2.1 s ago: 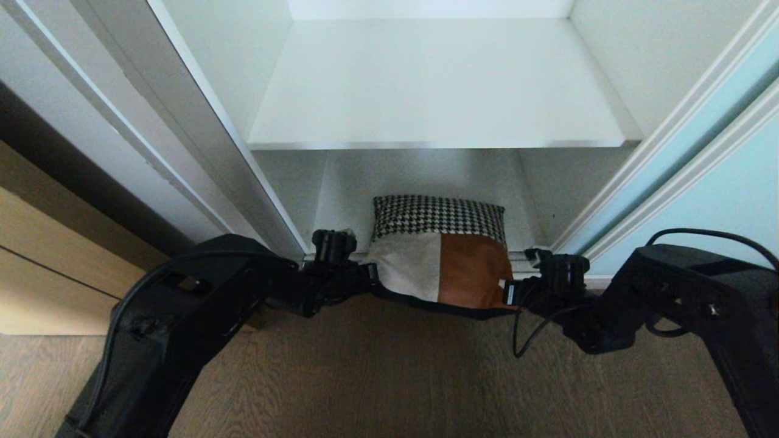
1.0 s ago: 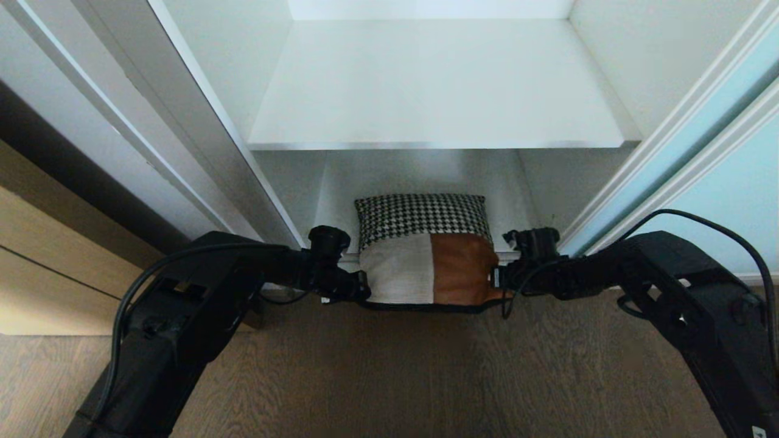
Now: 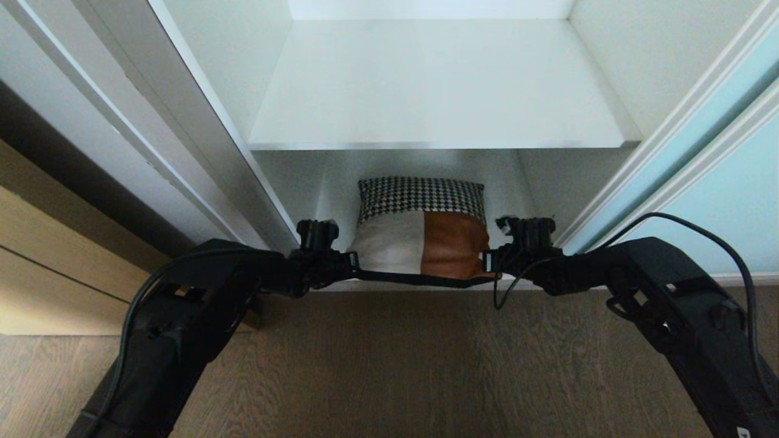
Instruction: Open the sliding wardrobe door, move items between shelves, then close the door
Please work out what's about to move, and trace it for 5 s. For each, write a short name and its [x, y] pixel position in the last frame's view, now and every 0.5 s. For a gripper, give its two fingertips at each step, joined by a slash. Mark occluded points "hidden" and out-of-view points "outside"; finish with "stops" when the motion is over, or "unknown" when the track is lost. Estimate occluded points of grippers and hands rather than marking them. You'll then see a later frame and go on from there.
robot's left gripper: [344, 260]/[345, 260] [337, 265]/[352, 263] [339, 270]/[361, 264] [381, 280]/[381, 280] [376, 292]/[376, 292] [373, 271]/[374, 271] stops
robot's right gripper: [494, 251]/[495, 251] [491, 256]/[492, 256] [487, 258]/[488, 258] [486, 260]/[487, 260] [486, 259]/[487, 259] [485, 258]/[486, 258] [478, 254]/[495, 254] [486, 251]/[514, 251] [477, 271]/[481, 271] [466, 284]/[467, 284] [465, 284]/[466, 283]

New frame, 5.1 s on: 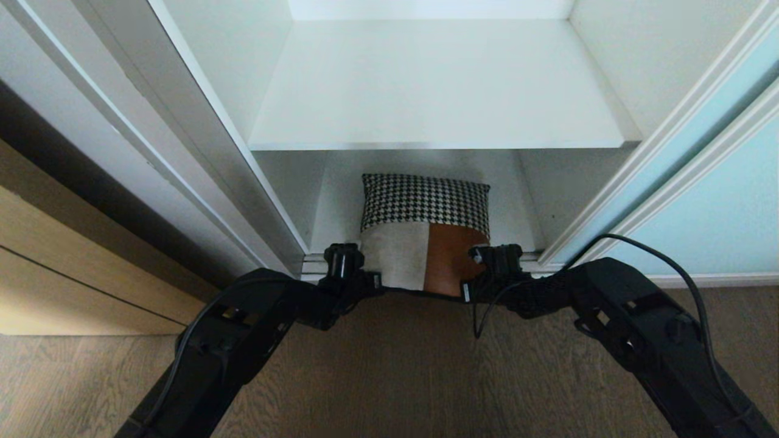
robot's left gripper: [372, 273]/[373, 273] [373, 269]/[373, 270] [368, 280]/[369, 280] [370, 294]/[371, 294] [365, 292]/[365, 292] [368, 279]/[368, 279] stops
robot's right gripper: [467, 281]/[468, 281] [466, 273]/[466, 272] [467, 273]/[468, 273] [471, 285]/[471, 285] [474, 290]/[475, 290] [474, 280]/[475, 280] [473, 280]/[474, 280] [474, 278]/[474, 278] [473, 278]/[474, 278] [472, 272]/[473, 272] [479, 269]/[479, 269]

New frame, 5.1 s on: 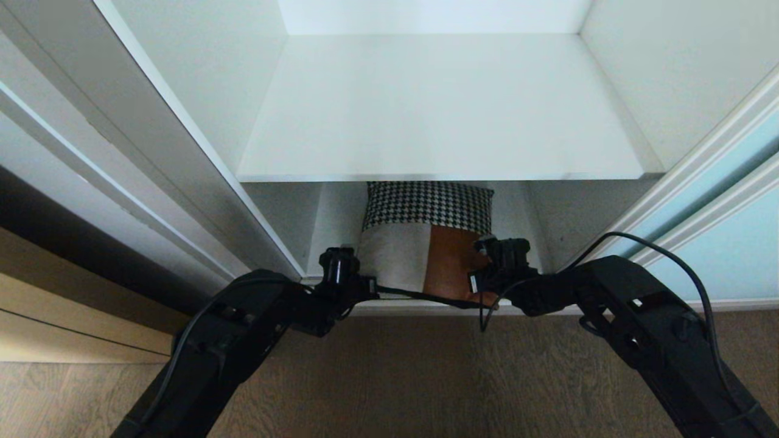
robot's left gripper: [366, 276]/[367, 276] [367, 274]/[368, 274] [370, 280]/[370, 280] [371, 282]/[371, 282] [371, 281]/[371, 281] [370, 279]/[371, 279] [370, 277]/[370, 277] [370, 286]/[371, 286] [376, 300]/[376, 300] [383, 297]/[383, 297] [382, 294]/[383, 294]
robot's right gripper: [479, 268]/[480, 268] [469, 261]/[470, 261] [462, 288]/[463, 288] [463, 297]/[463, 297] [471, 292]/[471, 292] [488, 277]/[489, 277] [490, 263]/[491, 263] [475, 257]/[476, 257] [482, 238]/[483, 238] [495, 224]/[495, 224] [492, 217]/[492, 218]

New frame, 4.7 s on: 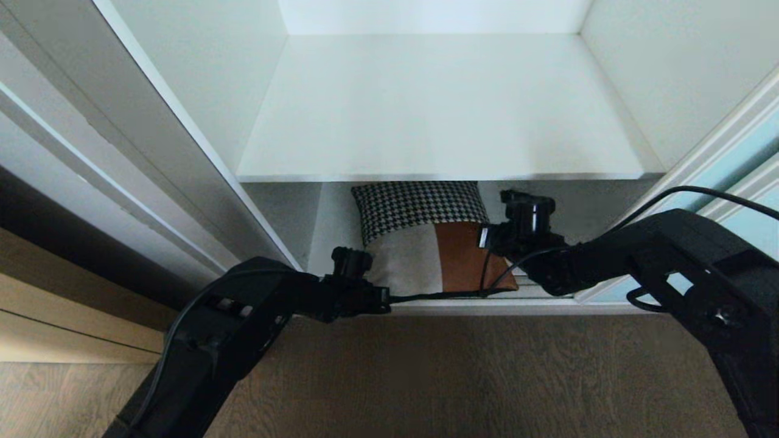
robot's left gripper: [383, 295]/[383, 295] [380, 287]/[380, 287] [375, 270]/[376, 270] [372, 257]/[373, 258] [371, 251]/[371, 251] [369, 227]/[370, 227] [380, 252]/[381, 253] [374, 269]/[374, 269] [345, 257]/[346, 257] [287, 241]/[288, 241] [184, 244]/[185, 243]
robot's right gripper: [492, 224]/[493, 224] [492, 217]/[493, 217] [492, 216]/[493, 216] [493, 214]/[493, 215] [492, 216]/[492, 216] [488, 219]/[488, 219] [483, 237]/[483, 237] [481, 277]/[481, 277] [495, 300]/[496, 300] [533, 312]/[535, 311] [651, 325]/[653, 325]

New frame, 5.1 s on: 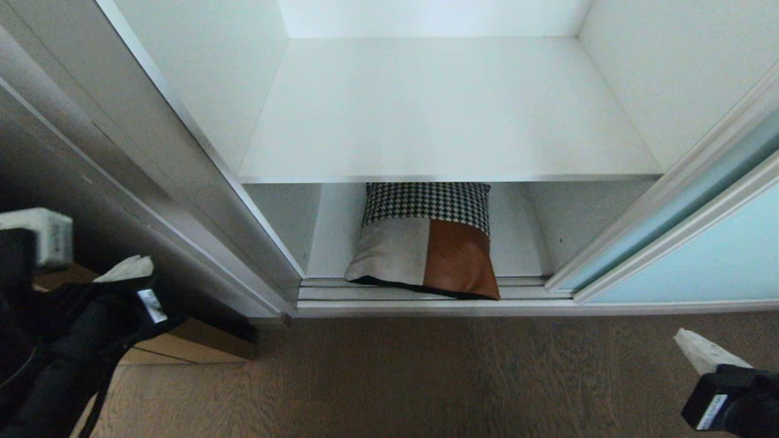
robot's left gripper: [145, 258]/[146, 257] outside outside outside outside stops
robot's right gripper: [685, 328]/[687, 328] outside outside outside outside outside outside outside outside outside outside

